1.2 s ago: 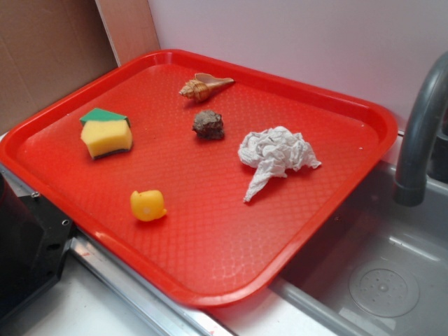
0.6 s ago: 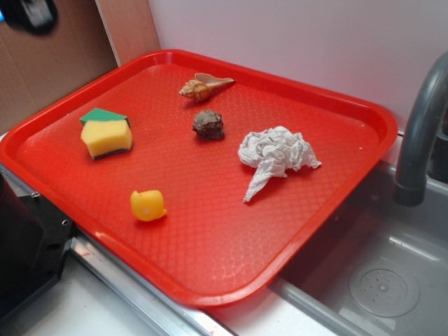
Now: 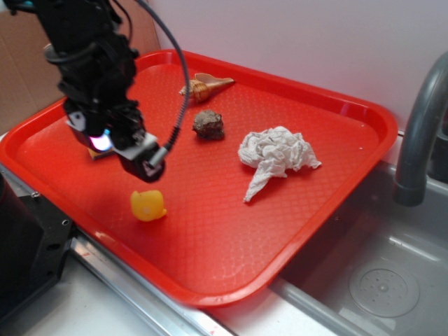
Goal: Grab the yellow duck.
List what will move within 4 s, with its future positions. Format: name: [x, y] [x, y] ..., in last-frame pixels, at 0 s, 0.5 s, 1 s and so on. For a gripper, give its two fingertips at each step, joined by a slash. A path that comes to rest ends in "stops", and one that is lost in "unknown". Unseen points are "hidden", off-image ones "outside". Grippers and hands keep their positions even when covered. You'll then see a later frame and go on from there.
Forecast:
yellow rubber duck: [148, 206] [141, 209] [120, 221] [120, 221] [120, 221] [120, 221] [120, 221] [94, 138] hidden
robot's right gripper: [111, 152]/[150, 174] [147, 188]/[177, 216] [146, 208]/[172, 238] [114, 187]/[149, 217] [100, 167]/[141, 191] [94, 214]/[133, 241] [116, 230]/[146, 251] [103, 158]/[126, 175] [39, 0]/[64, 7]

